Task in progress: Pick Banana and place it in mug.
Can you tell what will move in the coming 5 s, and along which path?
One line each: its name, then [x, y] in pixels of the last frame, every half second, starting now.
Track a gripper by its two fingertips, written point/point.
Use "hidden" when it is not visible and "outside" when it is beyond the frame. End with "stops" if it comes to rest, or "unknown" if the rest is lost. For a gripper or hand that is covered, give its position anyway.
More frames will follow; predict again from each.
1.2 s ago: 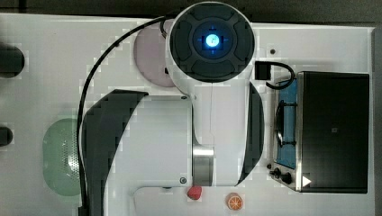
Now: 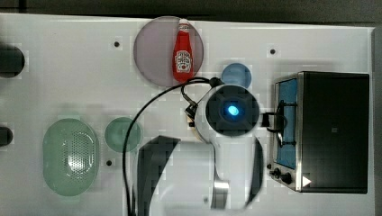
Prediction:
gripper: [223, 141]/[198, 119] [213, 144]/[188, 130] [212, 132]/[189, 121] [211, 136]/[190, 126] [205, 131]/[190, 124] [202, 128]/[191, 123] [205, 133]/[193, 128] [210, 120]/[193, 114] [157, 123]/[141, 115] [108, 135]/[95, 127] [118, 152]/[107, 145]

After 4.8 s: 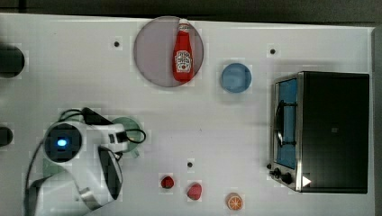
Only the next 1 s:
gripper: [112, 148]/[101, 141] [128, 152]/[112, 138] [132, 140]/[113, 122]

